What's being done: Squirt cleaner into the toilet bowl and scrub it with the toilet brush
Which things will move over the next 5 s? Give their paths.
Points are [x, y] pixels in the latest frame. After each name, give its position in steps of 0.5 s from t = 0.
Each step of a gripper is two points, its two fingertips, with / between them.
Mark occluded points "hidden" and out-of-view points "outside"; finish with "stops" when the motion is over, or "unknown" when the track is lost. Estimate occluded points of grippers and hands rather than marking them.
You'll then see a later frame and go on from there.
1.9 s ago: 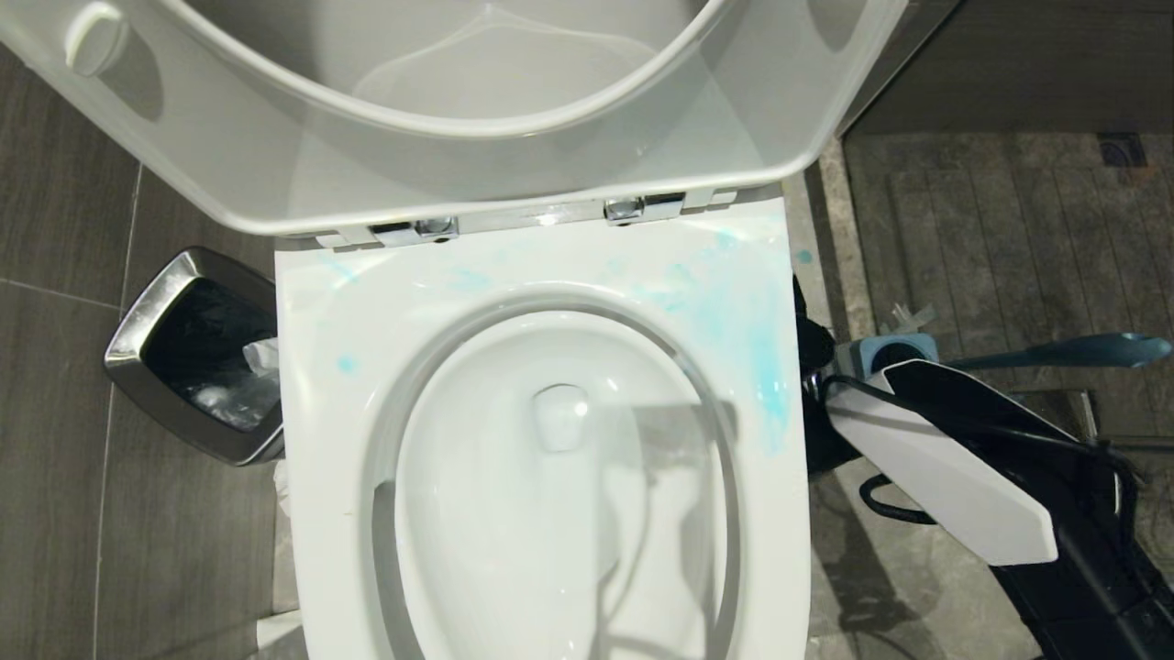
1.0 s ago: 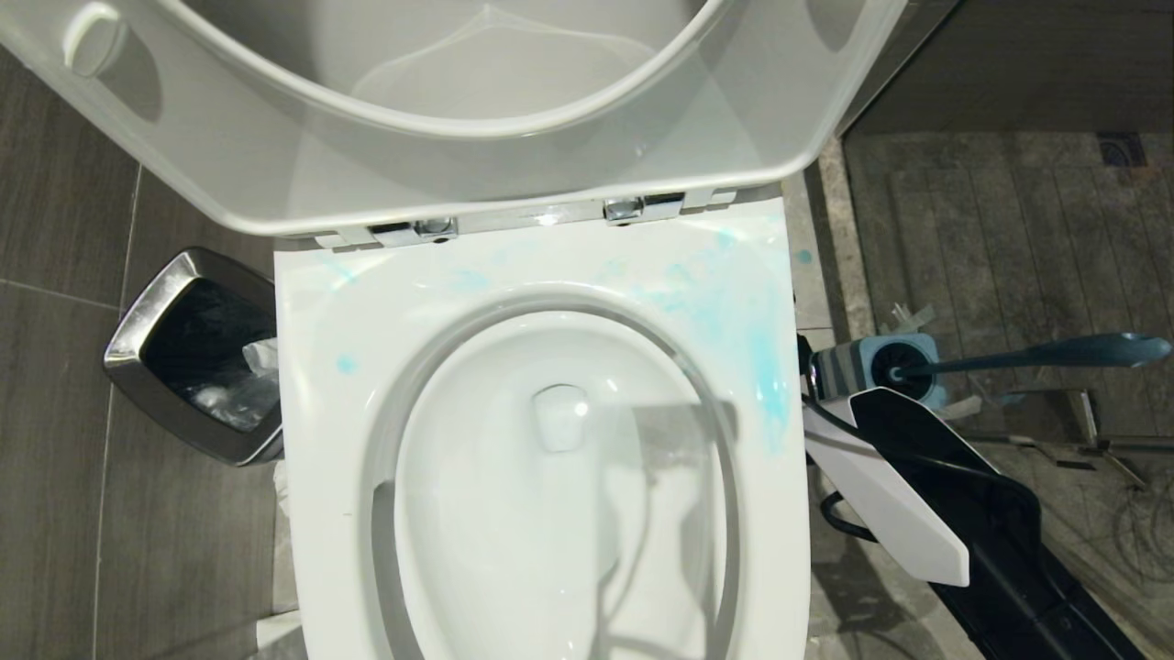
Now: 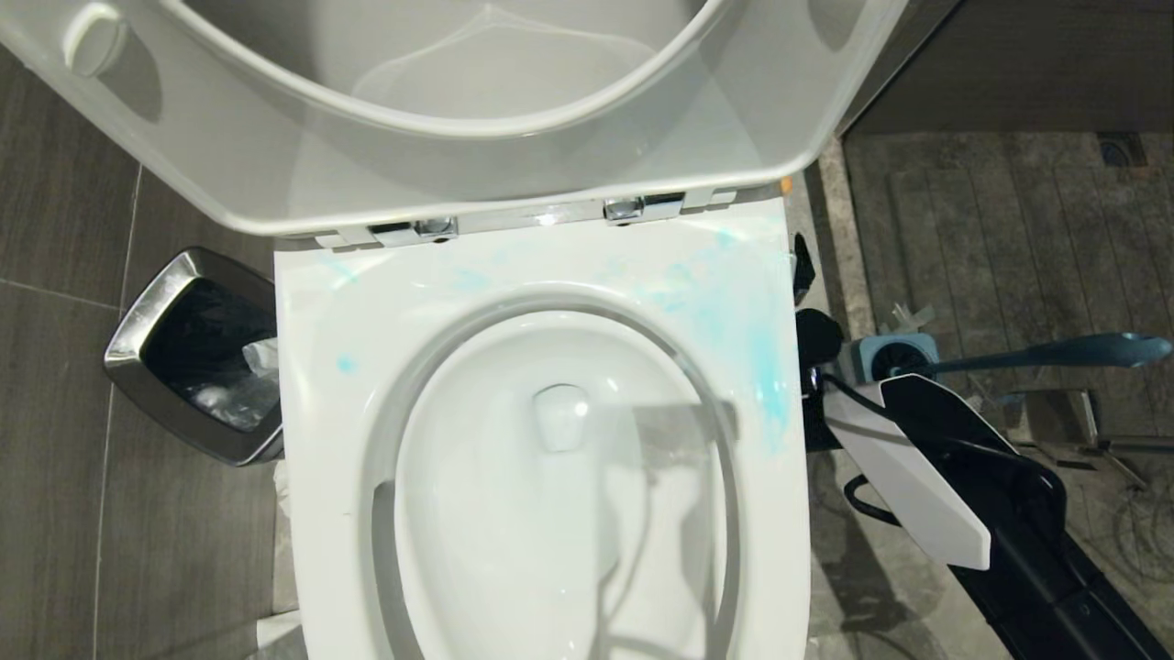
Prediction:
white cleaner bottle with orange cap: [748, 233] [761, 229] [770, 225] [778, 221] [782, 217] [785, 214] [785, 214] [792, 208] stops
robot's right gripper: [719, 236]/[796, 240] [739, 232]/[818, 235] [747, 224]/[828, 225] [762, 223]/[844, 221] [767, 224]/[850, 220] [759, 238]/[838, 235] [759, 239]/[838, 236] [789, 226]/[826, 222] [800, 226]/[802, 226] [763, 219]/[765, 219] [812, 208]/[814, 207]

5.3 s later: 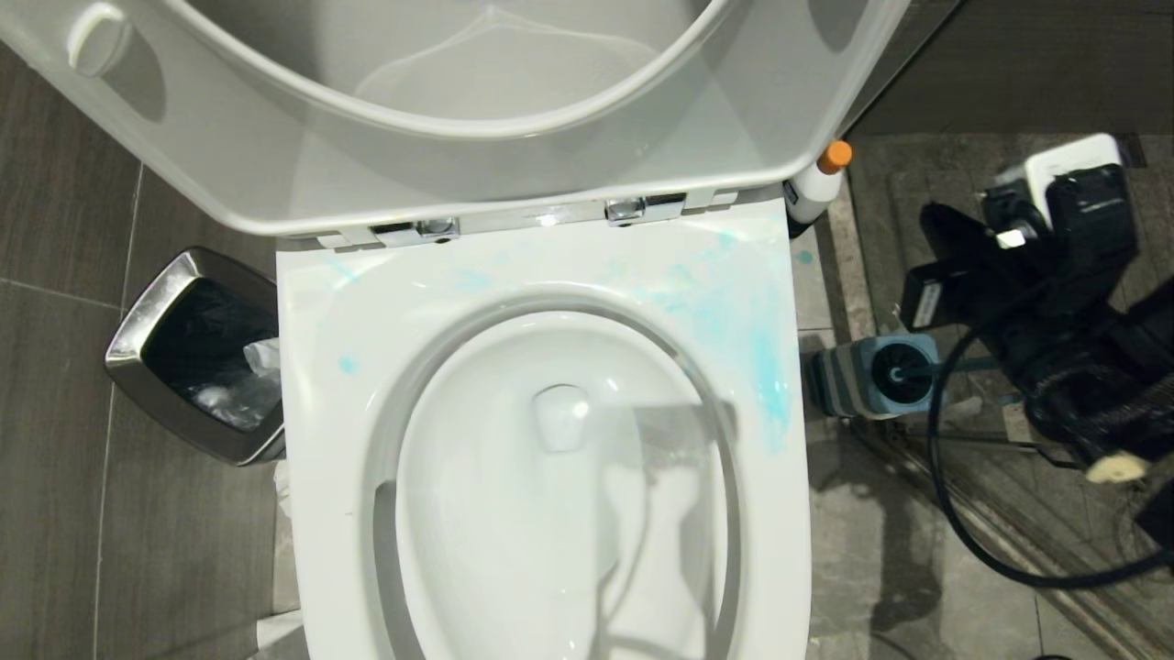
white cleaner bottle with orange cap: [794, 205] [794, 205] [794, 205] [794, 205] [794, 205] [794, 205] [794, 205] [794, 205] [797, 203] [813, 188] [833, 169]
robot's right gripper: [928, 215]/[931, 214] [1162, 146]/[1165, 145] outside outside outside outside stops

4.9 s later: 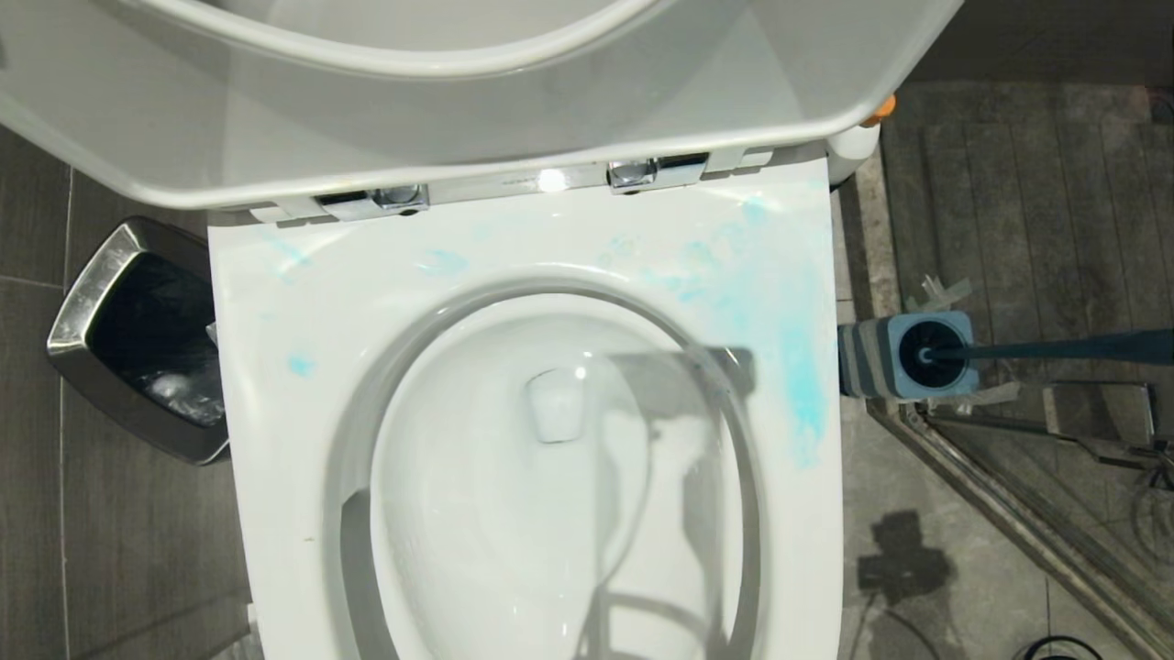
robot's right gripper: outside outside outside [993, 174]/[995, 174] [901, 267]/[903, 267] [841, 300]/[843, 299] [823, 287]/[835, 285] [779, 276]/[835, 267] [765, 263]/[834, 251] [767, 238]/[841, 221] [760, 202]/[838, 181]

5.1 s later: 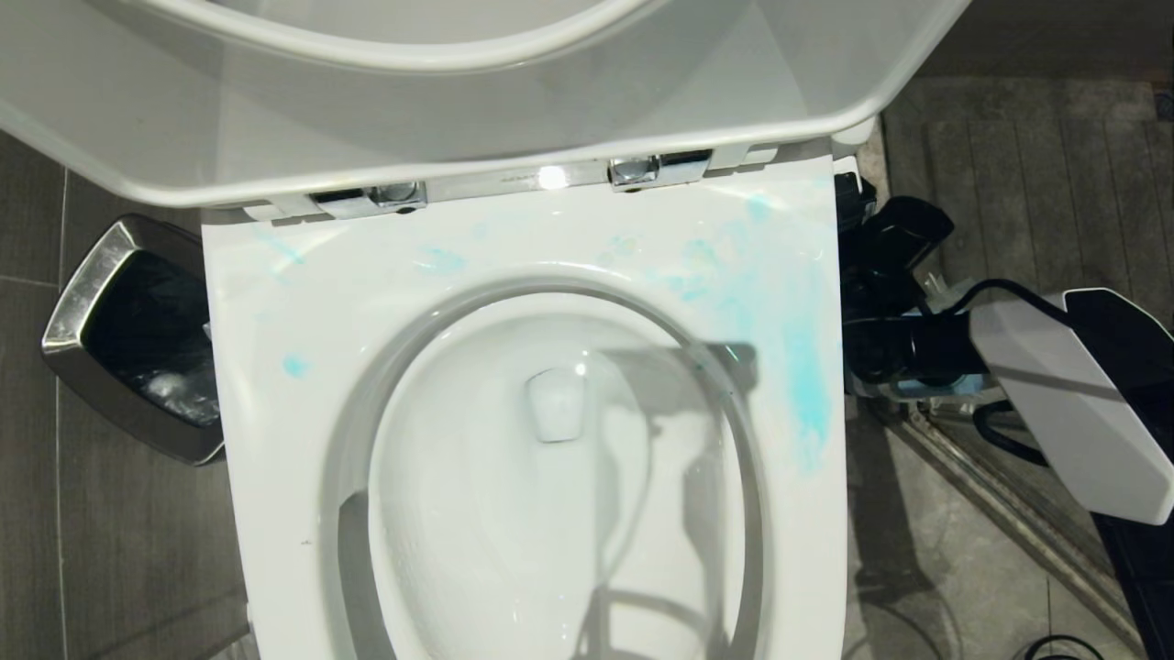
white cleaner bottle with orange cap: [825, 160] [824, 160] [822, 158] [815, 161] [813, 163] [813, 172] [813, 173] [813, 171] [805, 167] [799, 177] hidden
robot's right gripper: [760, 193]/[839, 169] [759, 184]/[839, 161] [768, 173]/[848, 150] [791, 164]/[829, 153] [789, 172]/[826, 161] [787, 189]/[822, 178] [791, 186]/[825, 176] [793, 180]/[826, 169] [785, 178]/[818, 168] [783, 193]/[815, 183] [783, 207]/[814, 197]

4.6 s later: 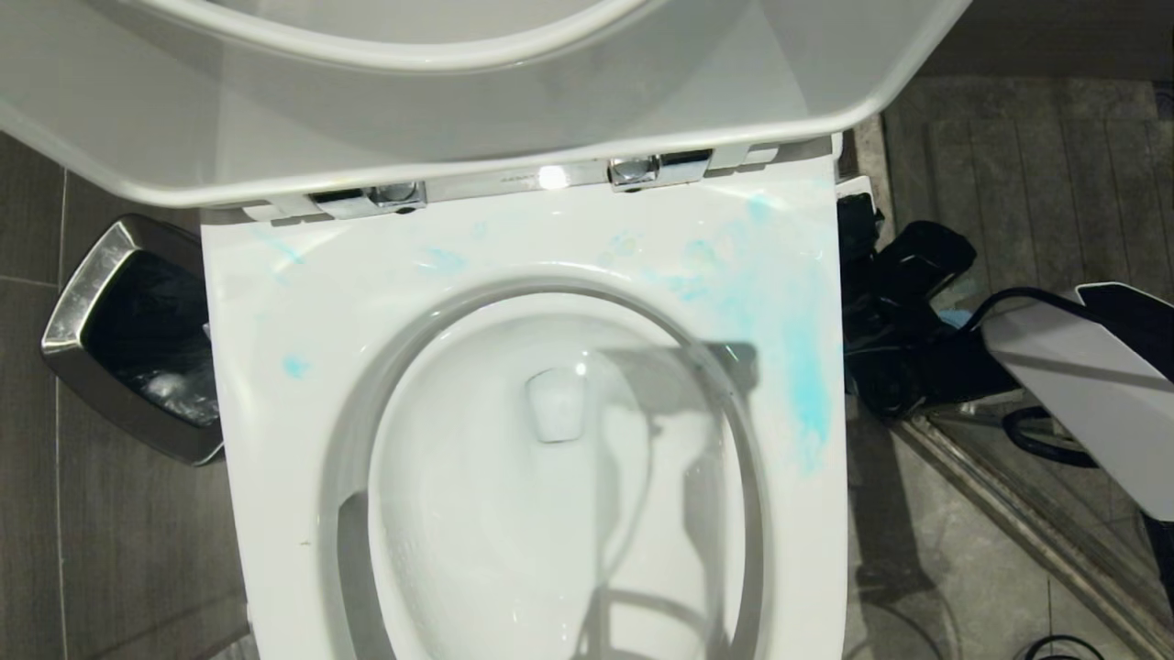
robot's right gripper: [783, 196]/[816, 186] [780, 207]/[812, 197] [759, 215]/[791, 206] [755, 240]/[785, 230] [754, 261]/[783, 250] [755, 268]/[783, 258] [747, 278]/[793, 261] [739, 303]/[805, 277] [745, 321]/[817, 292] [722, 301]/[793, 272] [714, 275]/[787, 241]

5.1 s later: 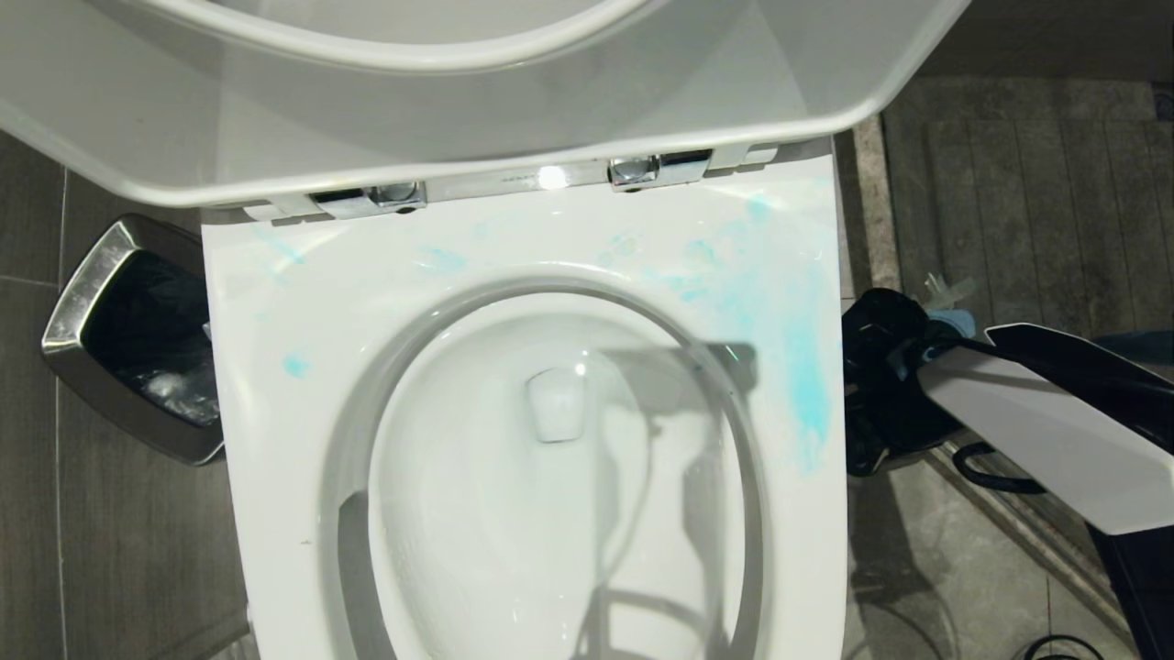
white cleaner bottle with orange cap: hidden hidden hidden hidden [836, 203] [938, 154] [1019, 141] [1065, 165] [1097, 206] [1109, 225] [1108, 231]
robot's right gripper: [714, 266]/[788, 233] [711, 252]/[787, 219] [727, 232]/[771, 213] [743, 219]/[783, 204] [802, 176]/[851, 163] [933, 117]/[1004, 108] [1034, 88]/[1120, 75] [1072, 112]/[1154, 81] [1131, 154]/outside [1143, 157]/outside [1136, 175]/outside

